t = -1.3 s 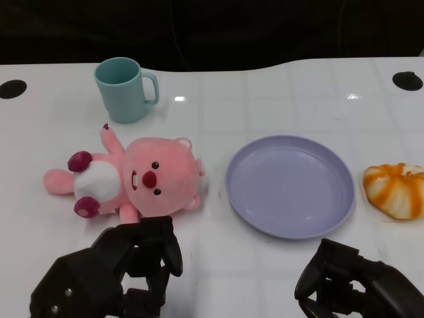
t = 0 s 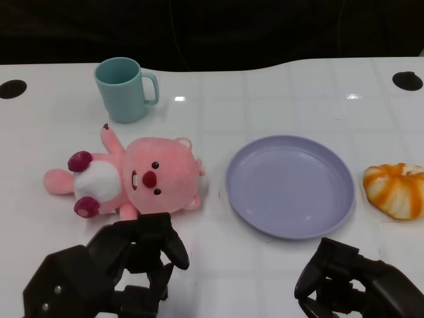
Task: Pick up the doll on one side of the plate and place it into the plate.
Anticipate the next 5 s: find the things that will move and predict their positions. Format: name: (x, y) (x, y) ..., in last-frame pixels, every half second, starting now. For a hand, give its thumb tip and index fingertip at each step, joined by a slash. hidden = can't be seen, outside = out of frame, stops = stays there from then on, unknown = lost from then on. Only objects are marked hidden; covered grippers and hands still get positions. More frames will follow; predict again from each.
pink plush doll: (132, 178) (132, 178) (132, 178) (132, 178) (132, 176) (133, 174) (134, 170) (133, 165) (131, 166) (129, 171) (146, 155)
left robot hand: (172, 264)/(185, 268) (174, 255)/(191, 223) (164, 241)/(180, 178) (140, 220)/(151, 144) (127, 211)/(131, 135) (121, 206)/(118, 141) (118, 198)/(112, 147) (119, 188)/(114, 151) (116, 185)/(113, 151) (113, 185)/(111, 149) (126, 171)/(129, 131)
right robot hand: (301, 301)/(298, 296) (300, 300)/(297, 295) (299, 299)/(296, 294) (298, 298)/(296, 294) (299, 300)/(297, 295) (299, 303)/(297, 298) (299, 304)/(297, 300) (297, 304)/(294, 299) (291, 304)/(288, 299) (283, 305)/(280, 301) (283, 305)/(280, 300)

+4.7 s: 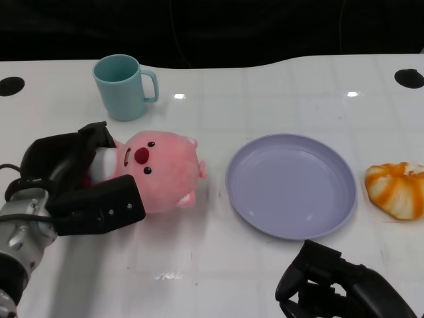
pink plush doll: (130, 170) (157, 146) (215, 140) (265, 145) (295, 157) stops
left robot hand: (113, 185)/(115, 146) (134, 162)/(138, 121) (191, 153)/(197, 115) (241, 155)/(248, 120) (272, 172)/(276, 129) (270, 178)/(278, 115) (260, 170)/(279, 93) (245, 183)/(261, 101) (219, 194)/(239, 136) (191, 221)/(218, 206) (172, 258)/(187, 266)
right robot hand: (282, 303)/(279, 299) (284, 306)/(281, 301) (285, 308)/(282, 303) (285, 310)/(282, 306) (287, 311)/(284, 307) (287, 311)/(284, 307) (291, 311)/(288, 306) (292, 311)/(288, 307) (293, 310)/(290, 307) (294, 309)/(291, 305) (296, 305)/(293, 301)

